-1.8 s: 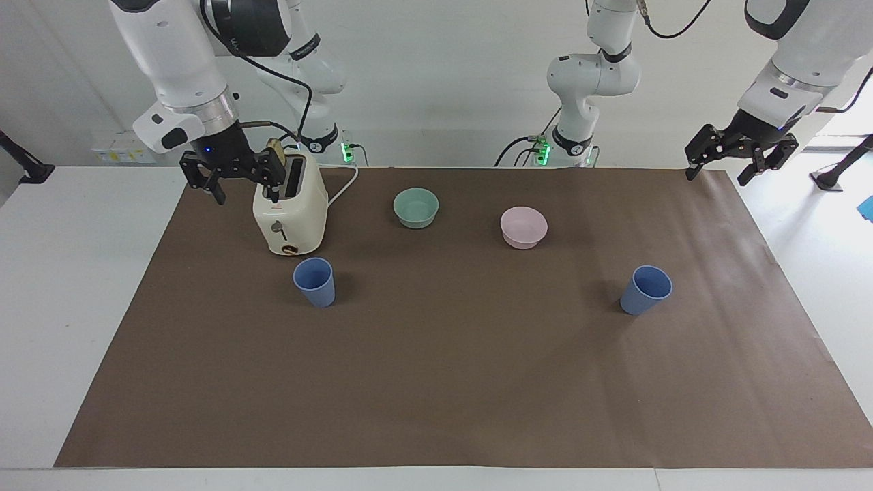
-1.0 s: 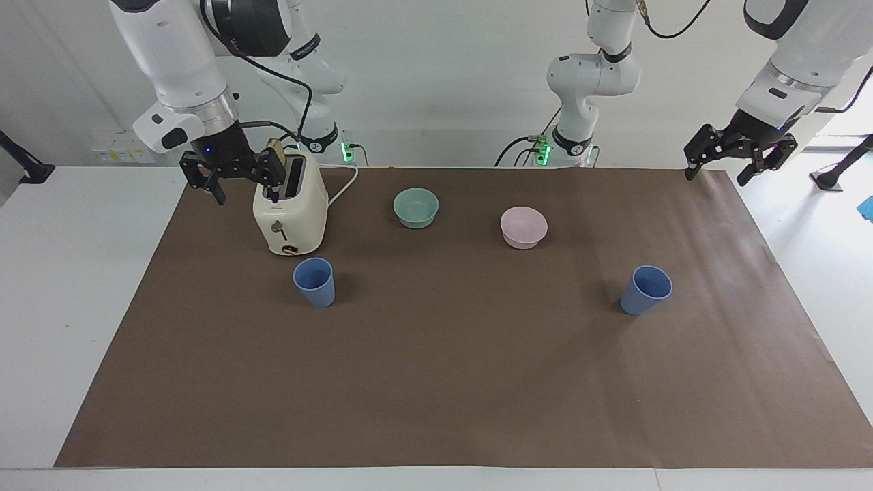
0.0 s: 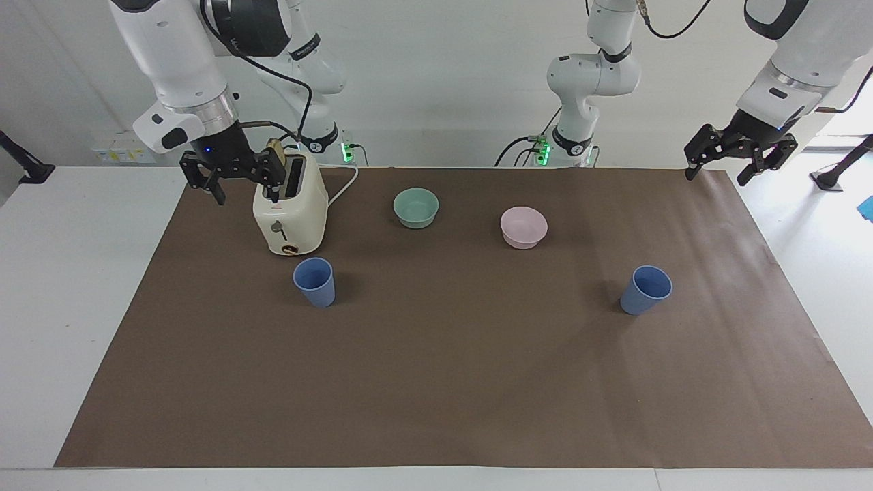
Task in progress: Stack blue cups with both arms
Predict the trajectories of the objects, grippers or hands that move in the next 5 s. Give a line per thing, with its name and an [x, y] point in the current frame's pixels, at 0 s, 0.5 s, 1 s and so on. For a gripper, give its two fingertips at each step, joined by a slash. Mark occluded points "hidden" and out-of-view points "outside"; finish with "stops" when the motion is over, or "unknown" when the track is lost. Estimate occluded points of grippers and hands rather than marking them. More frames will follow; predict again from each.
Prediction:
robot's left gripper: [692, 176]/[740, 181] [692, 176]/[740, 181] [692, 176]/[740, 181] [692, 176]/[740, 181] [691, 177]/[740, 181] [691, 177]/[740, 181] [691, 177]/[740, 182] [693, 181]/[741, 185] [688, 195]/[736, 199] [678, 218]/[724, 222] [665, 243]/[708, 246]

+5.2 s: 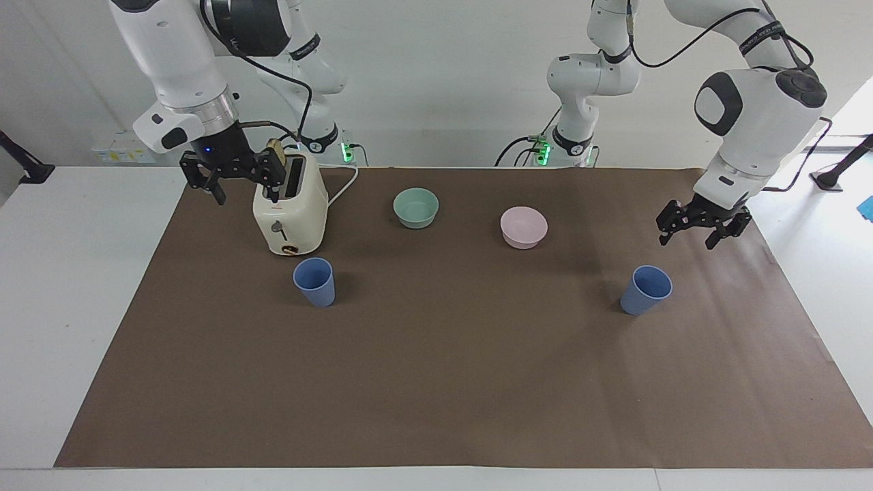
blue cup: [647, 289] [647, 289] [647, 289] [646, 289] [637, 289] [601, 281] [528, 274] [488, 274] stops
robot's left gripper: [662, 251]/[705, 254] [651, 273]/[690, 276] [649, 284]/[679, 286] [657, 292]/[663, 293] [661, 292]/[662, 292] [616, 284]/[618, 284] [541, 278]/[542, 278] [500, 275]/[502, 275] [488, 272]/[509, 273] [507, 261]/[545, 261] [593, 228]/[635, 230]
robot's right gripper: [224, 201]/[273, 200] [224, 201]/[273, 200] [224, 201]/[273, 200] [224, 201]/[273, 200] [223, 201]/[272, 200] [223, 201]/[272, 200] [223, 201]/[272, 200] [221, 201]/[270, 200] [246, 244]/[291, 243] [269, 276]/[308, 273] [286, 280]/[313, 278]

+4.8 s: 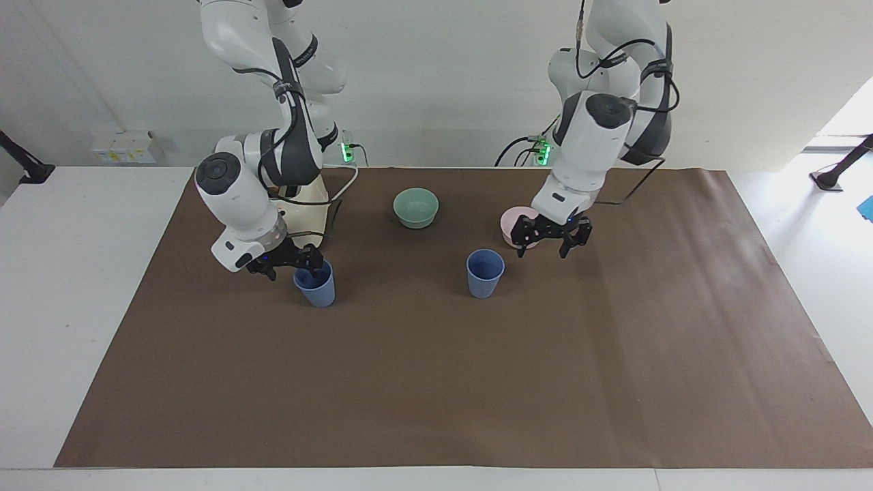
blue cup: [314, 281] [317, 282] [336, 274] [385, 258] [444, 245] [485, 244] [495, 250] [491, 253] [486, 257] [486, 263] [486, 270]
robot's left gripper: [556, 241]/[597, 243] [631, 213]/[676, 218] [672, 195]/[720, 198] [678, 190]/[727, 193] stops
robot's right gripper: [279, 279]/[316, 276] [298, 281]/[308, 280] [306, 273]/[307, 273] [372, 251]/[373, 251] [424, 244]/[426, 244] [465, 244]/[467, 244] [476, 247]/[478, 247] [473, 250]/[474, 250] [467, 253]/[469, 253] [468, 262]/[469, 262] [459, 265]/[477, 264]

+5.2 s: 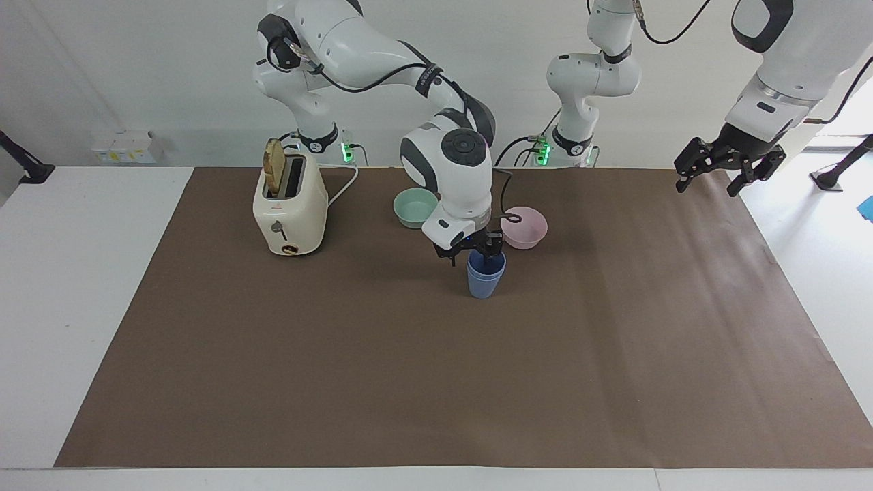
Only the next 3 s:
robot's right gripper: [454, 264]/[482, 263] [443, 252]/[484, 251] [387, 220]/[431, 224] [292, 189]/[342, 189] [264, 176]/[315, 180] [232, 176]/[282, 181] [231, 169]/[279, 173]

